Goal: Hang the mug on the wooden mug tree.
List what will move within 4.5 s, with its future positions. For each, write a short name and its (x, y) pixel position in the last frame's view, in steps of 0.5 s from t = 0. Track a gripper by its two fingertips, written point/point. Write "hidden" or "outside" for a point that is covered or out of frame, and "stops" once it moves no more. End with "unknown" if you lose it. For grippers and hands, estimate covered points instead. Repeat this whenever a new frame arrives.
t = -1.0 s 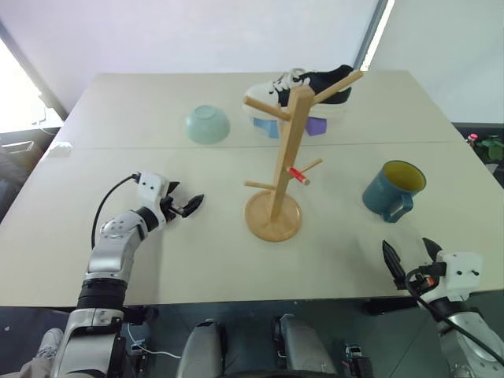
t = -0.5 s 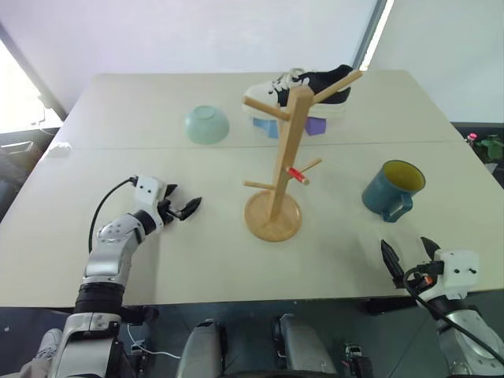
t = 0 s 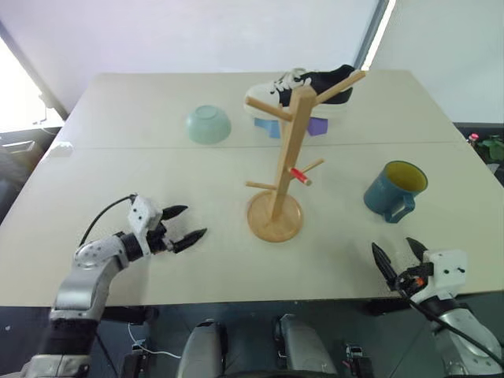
teal mug with yellow interior: (395, 191) (395, 191) (397, 190) (400, 190) (402, 190) (363, 209) (324, 228) (292, 219) (280, 209) (278, 204)
left gripper: (188, 206)/(207, 228) (242, 224)/(250, 265) (245, 224)/(253, 265) (247, 223)/(256, 264) (250, 222)/(259, 263) (239, 217)/(250, 255) (229, 211)/(241, 247) (213, 185)/(226, 220) (216, 178)/(226, 215) (222, 174)/(231, 213)
right gripper: (373, 243)/(406, 237) (385, 213)/(389, 212) (394, 212)/(398, 211) (404, 211)/(407, 210) (412, 209)/(415, 207) (378, 210)/(381, 206) (344, 210)/(347, 206) (315, 192)/(318, 186) (304, 183)/(307, 177) (292, 182)/(307, 160)

